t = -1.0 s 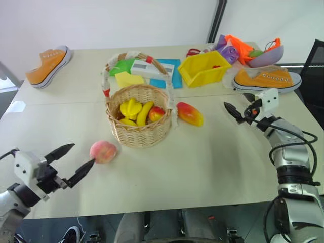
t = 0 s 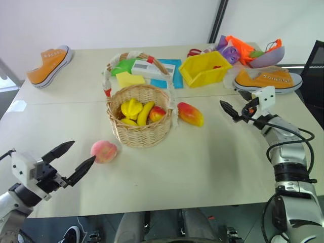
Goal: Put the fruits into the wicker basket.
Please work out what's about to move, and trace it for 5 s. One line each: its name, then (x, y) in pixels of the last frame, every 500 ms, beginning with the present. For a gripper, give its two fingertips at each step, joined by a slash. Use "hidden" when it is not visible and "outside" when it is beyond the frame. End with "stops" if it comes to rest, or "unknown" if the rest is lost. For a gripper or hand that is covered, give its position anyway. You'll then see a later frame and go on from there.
red-yellow mango: (190, 114) (191, 113) (191, 111) (193, 108) (173, 102) (152, 96) (141, 94) (145, 107) (148, 114) stops
pink peach: (104, 152) (104, 152) (104, 152) (104, 152) (104, 152) (104, 152) (103, 152) (101, 153) (102, 153) (104, 151) (101, 138)
left gripper: (75, 141)/(96, 156) (82, 139)/(102, 155) (88, 135)/(109, 153) (94, 133)/(114, 152) (87, 132)/(107, 150) (81, 132)/(101, 148) (78, 132)/(99, 147) (84, 136)/(104, 149) (89, 141)/(110, 151) (93, 144)/(111, 152) (91, 131)/(108, 137)
right gripper: (220, 100)/(238, 91) (207, 106)/(222, 96) (195, 112)/(207, 102) (189, 115)/(198, 104) (169, 111)/(178, 98) (148, 107)/(157, 93) (142, 110)/(151, 92) (173, 137)/(176, 111) (192, 153)/(191, 122) (189, 152)/(187, 122) (185, 140)/(187, 112)

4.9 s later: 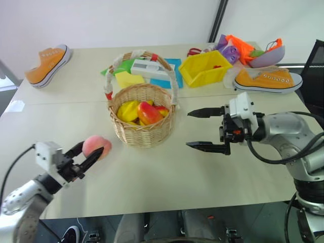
red-yellow mango: (150, 114) (150, 114) (151, 114) (151, 114) (151, 113) (161, 111) (213, 111) (232, 110) (235, 110) stops
pink peach: (97, 148) (119, 97) (124, 102) (128, 108) (130, 111) (141, 108) (194, 107) (214, 105) (218, 103) stops
wicker basket: (143, 107) (143, 107) (143, 107) (143, 107) (143, 106) (154, 104) (210, 103) (229, 102) (232, 102) stops
left gripper: (87, 141)/(104, 147) (106, 90)/(127, 98) (94, 99)/(115, 110) (82, 109)/(103, 122) (74, 120)/(95, 133) (79, 120)/(100, 133) (107, 114)/(123, 130) (124, 115)/(138, 131) (127, 117)/(140, 133) (115, 121)/(130, 136) (100, 125)/(118, 139)
right gripper: (186, 144)/(187, 115) (183, 127)/(189, 100) (177, 117)/(187, 95) (171, 107)/(185, 89) (168, 95)/(184, 83) (180, 87)/(188, 83) (239, 88)/(248, 86) (257, 90)/(272, 86) (258, 100)/(282, 95) (231, 113)/(251, 103) (197, 125)/(211, 110)

